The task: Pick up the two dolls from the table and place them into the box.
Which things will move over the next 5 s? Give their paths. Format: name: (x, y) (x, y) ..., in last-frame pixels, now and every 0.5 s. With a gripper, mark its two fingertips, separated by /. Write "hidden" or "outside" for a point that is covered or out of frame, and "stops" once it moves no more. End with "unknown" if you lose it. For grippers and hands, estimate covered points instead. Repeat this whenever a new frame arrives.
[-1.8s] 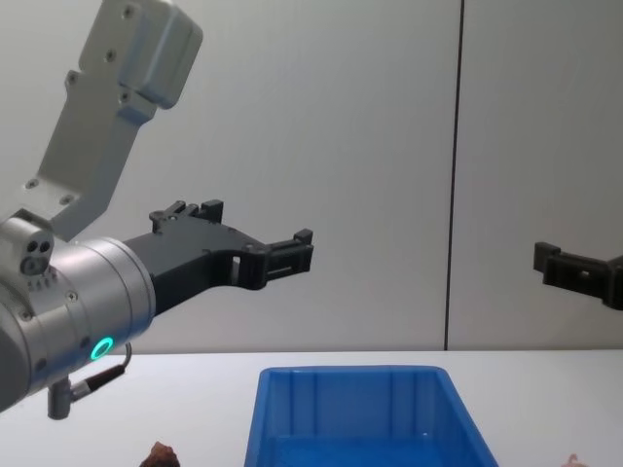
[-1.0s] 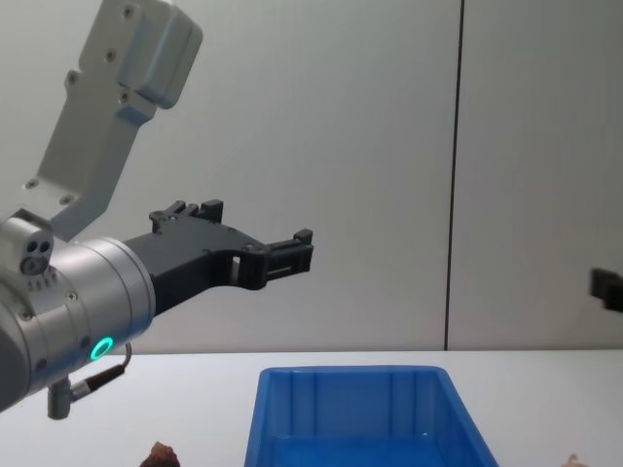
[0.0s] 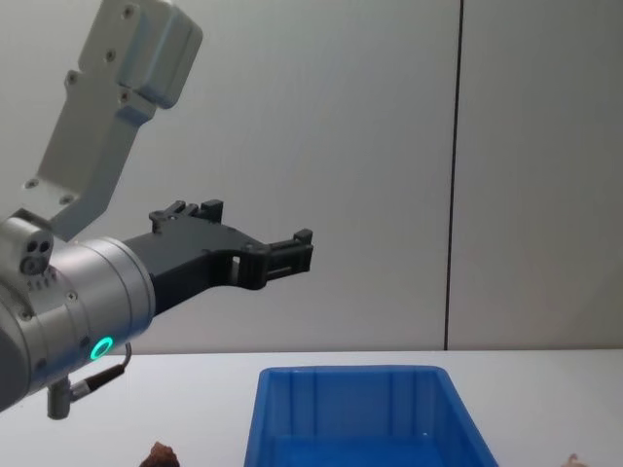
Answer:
blue round toy: hidden hidden hidden hidden hidden hidden (553, 356) (459, 405) (404, 453) (386, 454) (368, 454)
right gripper: outside outside outside outside outside outside (545, 353)/(576, 341) (449, 385)/(480, 366) (420, 413)/(453, 388) (471, 426)/(512, 398) (521, 440)/(570, 409)

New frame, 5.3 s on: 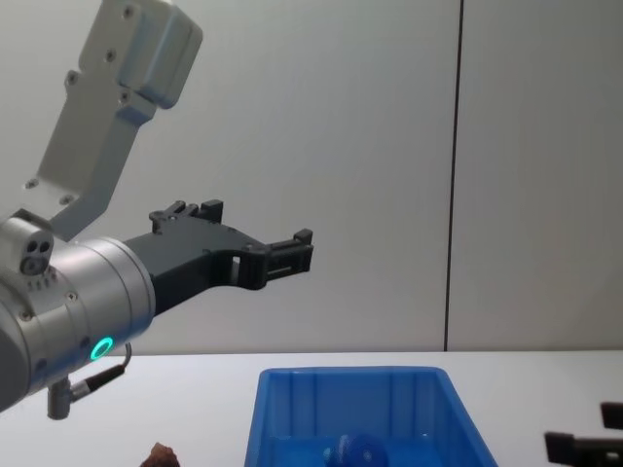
pink toy pig: hidden (574, 463) (574, 463) (573, 462) (564, 433) (551, 386) (525, 344) (458, 329) hidden hidden hidden
right gripper: (551, 448)/(605, 415) outside outside outside outside outside (523, 372)/(545, 357) (449, 365)/(475, 348) (402, 395)/(448, 362) (465, 389)/(514, 358) (529, 383)/(579, 354)

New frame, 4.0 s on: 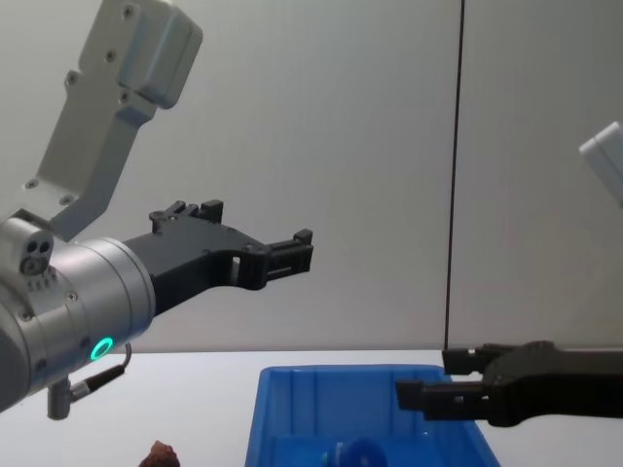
brown toy lion: (160, 458) (160, 458) (160, 458) (160, 458) (160, 458) (160, 458) (160, 458) (160, 458) (168, 458) (185, 438) (199, 375)
left gripper: (215, 210)/(306, 242) (211, 212)/(301, 245) (206, 214)/(297, 247) (164, 246)/(259, 279) (118, 327)/(219, 359) (115, 405)/(216, 437) (106, 457)/(207, 464) outside outside outside (161, 389)/(194, 406)
right gripper: (402, 395)/(448, 362) (465, 389)/(514, 358) (529, 383)/(579, 354) (563, 380)/(615, 352) (571, 379)/(621, 353) stops

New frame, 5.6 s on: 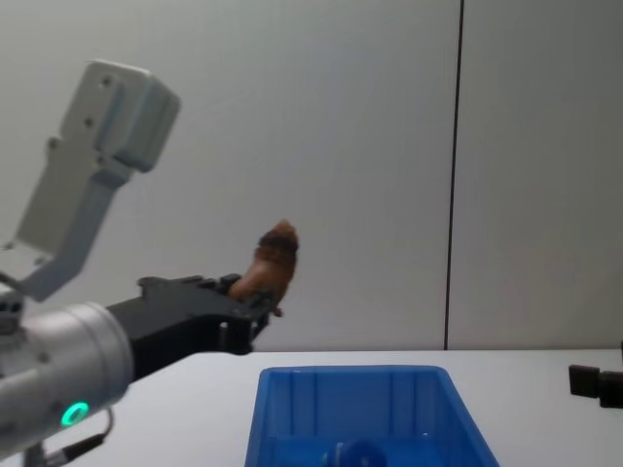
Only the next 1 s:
blue round toy: (356, 457) (347, 452) (401, 458)
brown toy lion: (269, 270) (295, 431) (313, 452)
left gripper: (234, 284)/(265, 303) (277, 296)/(328, 313) (274, 292)/(360, 320)

